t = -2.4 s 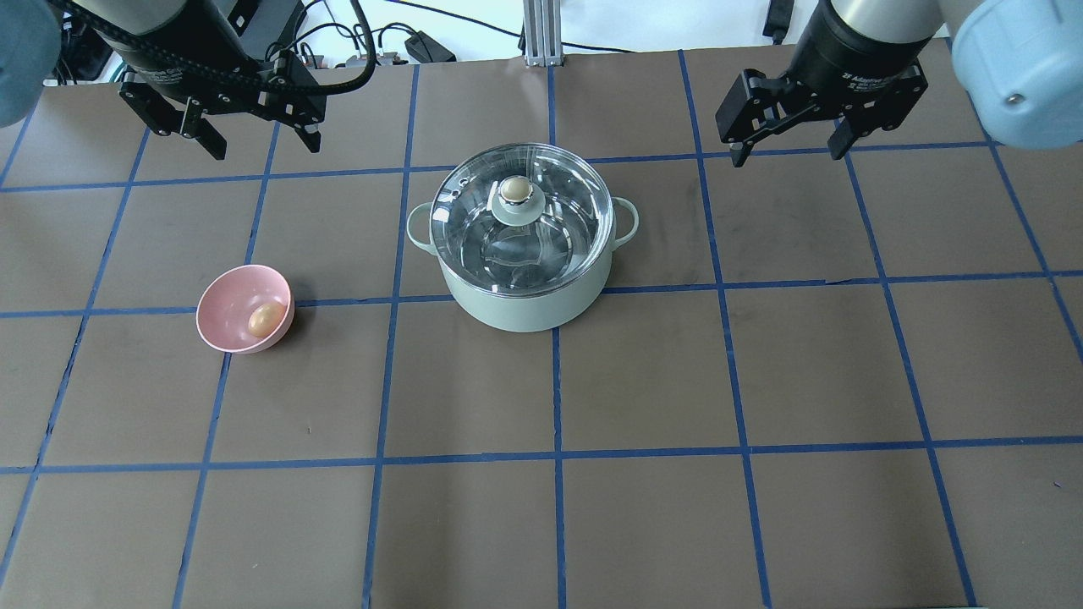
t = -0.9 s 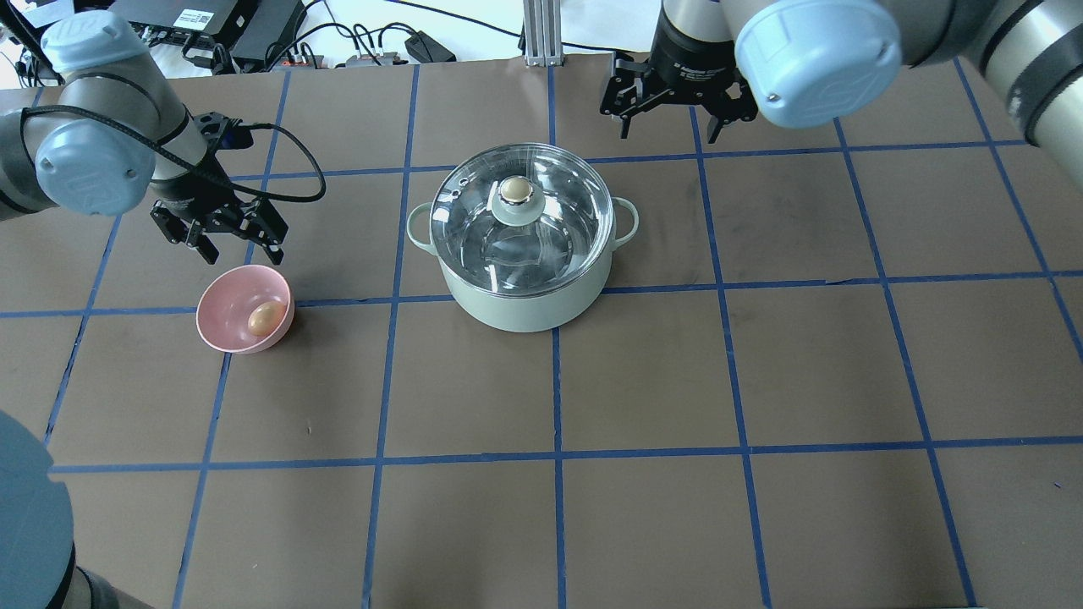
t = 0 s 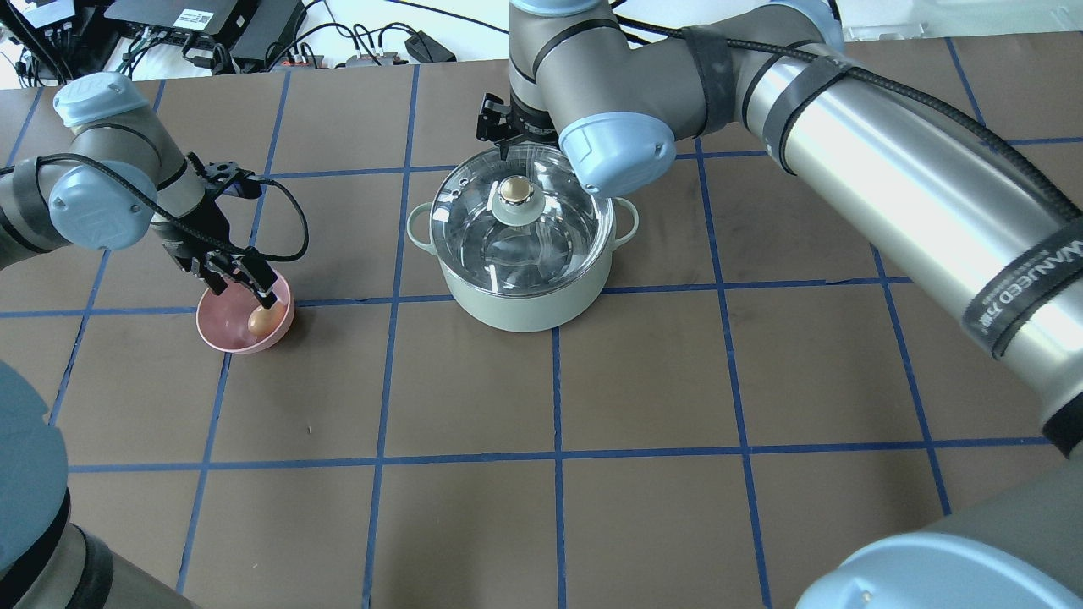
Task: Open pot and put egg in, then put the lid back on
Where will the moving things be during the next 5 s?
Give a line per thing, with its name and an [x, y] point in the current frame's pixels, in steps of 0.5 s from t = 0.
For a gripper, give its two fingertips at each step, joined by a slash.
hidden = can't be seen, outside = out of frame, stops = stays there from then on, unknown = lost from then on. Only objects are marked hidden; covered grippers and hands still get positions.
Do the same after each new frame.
glass pot lid: [521, 218] [521, 218] [521, 218] [570, 202] [620, 186] [670, 170] [792, 161] [857, 165] [866, 170] stops
brown egg: [264, 318] [264, 318] [264, 318] [260, 317] [256, 317] [252, 316] [251, 314] [254, 312] [252, 307] [246, 297] [350, 259]
robot's left gripper: [226, 293]/[272, 305] [221, 309]/[268, 318] [223, 309]/[270, 317] [224, 312]/[273, 317] [226, 313]/[274, 318] [234, 317]/[271, 320] [242, 319]/[267, 321] [244, 317]/[271, 319] [246, 315]/[270, 317] [234, 303]/[259, 306] [279, 235]/[306, 240]
robot's right gripper: [506, 153]/[572, 170] [481, 178]/[546, 194] [485, 189]/[547, 200] [498, 196]/[534, 203] [516, 186]/[554, 192] [645, 142]/[686, 145] [786, 132]/[827, 131] [839, 141]/[879, 137] [844, 150]/[882, 146] stops

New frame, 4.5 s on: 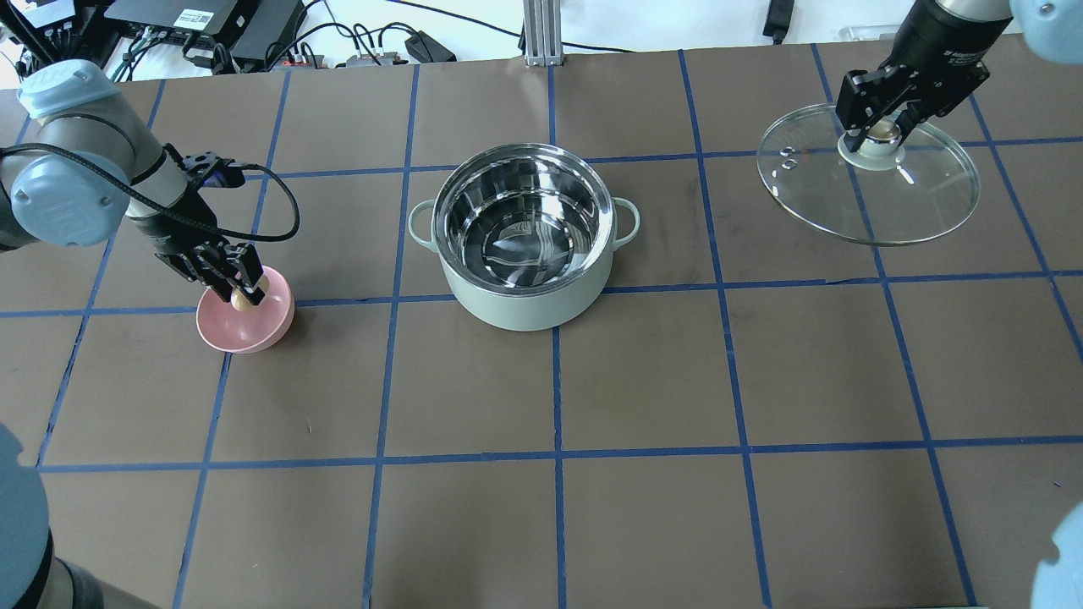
glass pot lid: [868, 173] [868, 173] [868, 173] [868, 173] [868, 173] [868, 173] [868, 173] [868, 173] [868, 173] [852, 158] [783, 135]
brown egg: [245, 296] [356, 256] [467, 217] [532, 212] [515, 236] [507, 241] [512, 243] [517, 246] [523, 248] [534, 265] [539, 281]
robot's left gripper: [234, 302]/[258, 305] [284, 230]/[312, 235] [449, 180]/[480, 186] [528, 207]/[556, 218] [502, 238]/[527, 252] [498, 238]/[522, 252] [504, 239]/[527, 254] [500, 231]/[532, 254] [484, 207]/[539, 239] [359, 186]/[434, 206] [279, 207]/[368, 215]
robot's right gripper: [845, 152]/[884, 148] [845, 152]/[884, 148] [845, 152]/[884, 148] [845, 153]/[883, 149] [844, 153]/[883, 149] [844, 153]/[883, 149] [844, 153]/[883, 149] [844, 153]/[883, 149] [844, 151]/[884, 148] [832, 134]/[873, 135] [767, 108]/[808, 113]

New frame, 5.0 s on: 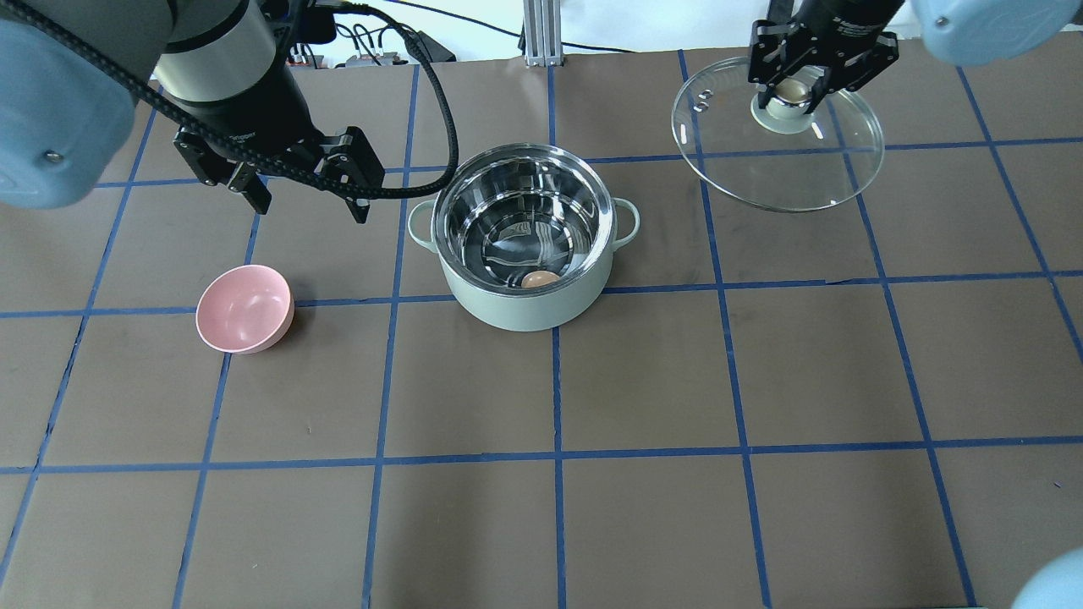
glass pot lid: [778, 134] [686, 137] [619, 148] [578, 166] [534, 190] [525, 204] [516, 218] stops
robot's left gripper: [275, 208]/[364, 216] [255, 211]/[344, 214] [250, 212]/[337, 209] [253, 215]/[339, 211] [252, 216]/[339, 212] stops
robot's right gripper: [762, 107]/[803, 112] [660, 113]/[700, 122] [599, 113]/[637, 124] [561, 132]/[599, 141] [514, 154]/[550, 164] [491, 177]/[527, 187] [495, 192]/[531, 200] [496, 193]/[532, 201] [496, 194]/[532, 201] [500, 192]/[536, 198] [499, 186]/[535, 192]

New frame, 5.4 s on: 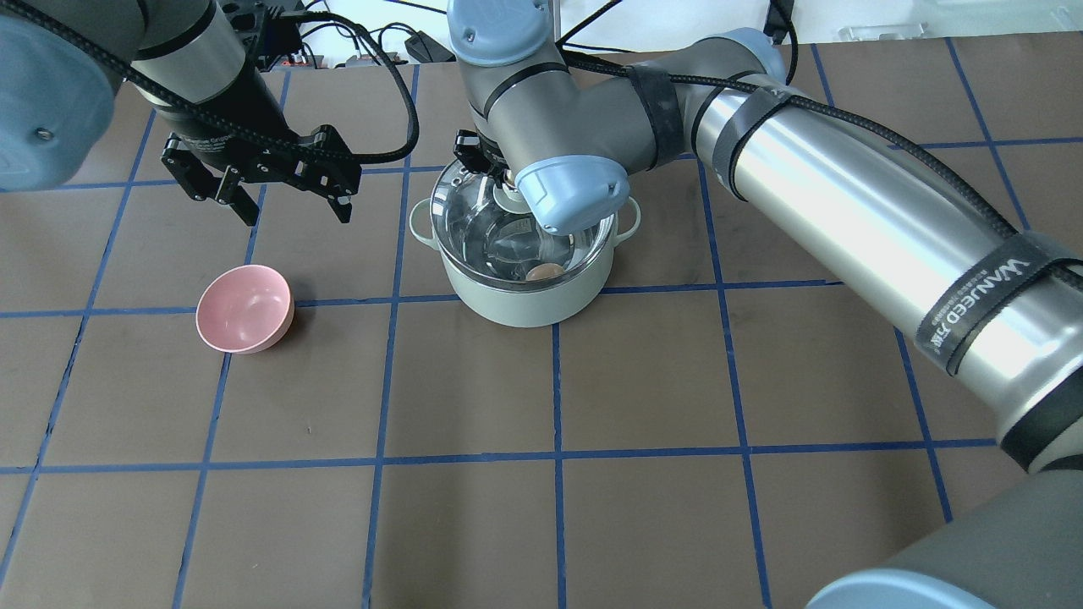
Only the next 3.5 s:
robot's right gripper: [500, 181]/[536, 188] [501, 178]/[537, 185] [496, 176]/[542, 185] [496, 162]/[563, 174] [574, 133]/[649, 140] [715, 127]/[804, 127] [745, 154]/[838, 152] [752, 160]/[846, 154]

